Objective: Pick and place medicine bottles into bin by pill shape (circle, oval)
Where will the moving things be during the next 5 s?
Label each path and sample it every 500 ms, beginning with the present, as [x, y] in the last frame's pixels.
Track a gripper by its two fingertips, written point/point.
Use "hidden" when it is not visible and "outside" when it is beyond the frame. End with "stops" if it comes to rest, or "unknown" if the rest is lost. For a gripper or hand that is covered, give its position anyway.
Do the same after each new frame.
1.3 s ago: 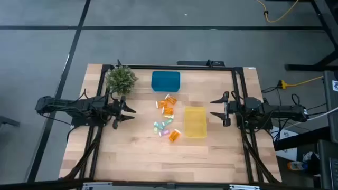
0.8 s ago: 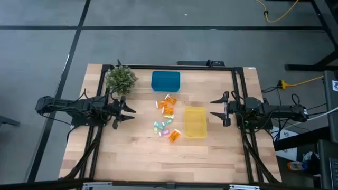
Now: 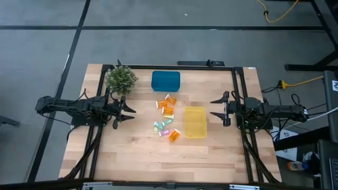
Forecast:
robot's left gripper: [136, 113]/[135, 118] [136, 113]/[135, 118] [136, 113]/[135, 118] [136, 113]/[135, 118] [136, 113]/[135, 118] [136, 113]/[135, 118] [136, 113]/[135, 118] [136, 112]/[135, 117] [136, 103]/[136, 107] [144, 110]/[143, 115] [154, 118]/[154, 123]
robot's right gripper: [210, 112]/[210, 103] [210, 112]/[210, 103] [210, 109]/[210, 100] [214, 107]/[212, 100] [207, 98]/[209, 91] [194, 96]/[197, 88] [182, 98]/[185, 91] [180, 99]/[184, 92] [180, 98]/[184, 91] [180, 95]/[185, 89] [180, 94]/[185, 88]

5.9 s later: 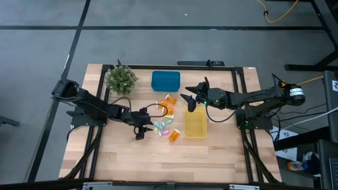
small light green bottle: [156, 127] [157, 127] [159, 125] [161, 104] [161, 82] [161, 79] stops
robot's left gripper: [153, 125]/[153, 130] [156, 127]/[156, 132] [158, 125]/[157, 130] [166, 103]/[166, 106] [163, 78]/[164, 80] [161, 77]/[163, 80] [161, 76]/[163, 80] [162, 80]/[165, 84] [161, 96]/[163, 101] [162, 108]/[163, 113] [161, 116]/[161, 121]

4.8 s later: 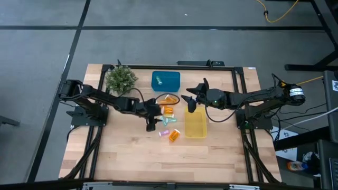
small light blue bottle: [164, 121] [164, 121] [165, 120] [165, 120] [164, 119] [165, 117] [165, 107] [160, 80] [162, 78] [162, 84] [162, 86]
robot's left gripper: [162, 115]/[162, 120] [160, 118]/[160, 123] [163, 117]/[163, 122] [163, 116]/[162, 121] [162, 115]/[161, 120] [162, 116]/[162, 119] [162, 104]/[162, 107] [157, 78]/[159, 81] stops
robot's right gripper: [181, 96]/[186, 90] [184, 89]/[190, 84] stops

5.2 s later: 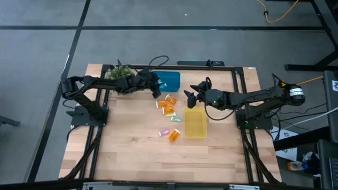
robot's left gripper: [160, 79]/[162, 84] [165, 95]/[166, 100] [160, 111]/[160, 116] [145, 112]/[145, 117] [138, 111]/[138, 116] [139, 110]/[140, 116] [141, 108]/[142, 114] [141, 104]/[142, 110] stops
robot's right gripper: [184, 91]/[190, 86] [184, 91]/[190, 86] [183, 94]/[188, 89] [182, 95]/[188, 89] [182, 95]/[188, 89] [182, 96]/[187, 90] [179, 100]/[185, 94] [168, 106]/[172, 99] [170, 117]/[173, 110] [171, 123]/[174, 116] [167, 136]/[167, 127]

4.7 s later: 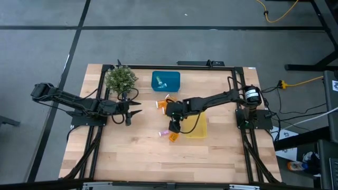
robot's right gripper: [169, 125]/[171, 117] [165, 138]/[164, 129] [164, 138]/[162, 130] [163, 137]/[162, 128] [162, 133]/[162, 128] [149, 106]/[151, 103] [156, 82]/[158, 80] [156, 83]/[158, 81] [156, 83]/[158, 81] [157, 81]/[162, 76] [154, 91]/[158, 85]

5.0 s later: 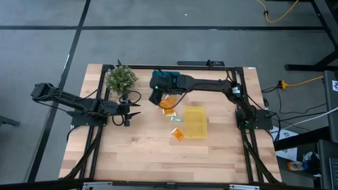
robot's right gripper: [154, 91]/[158, 85] [169, 118]/[172, 112] [173, 122]/[176, 116] [173, 122]/[175, 116] [172, 121]/[174, 115] [172, 122]/[174, 116] [172, 122]/[175, 117] [165, 118]/[166, 115] [150, 96]/[152, 93] [154, 81]/[156, 79] [158, 78]/[160, 76]

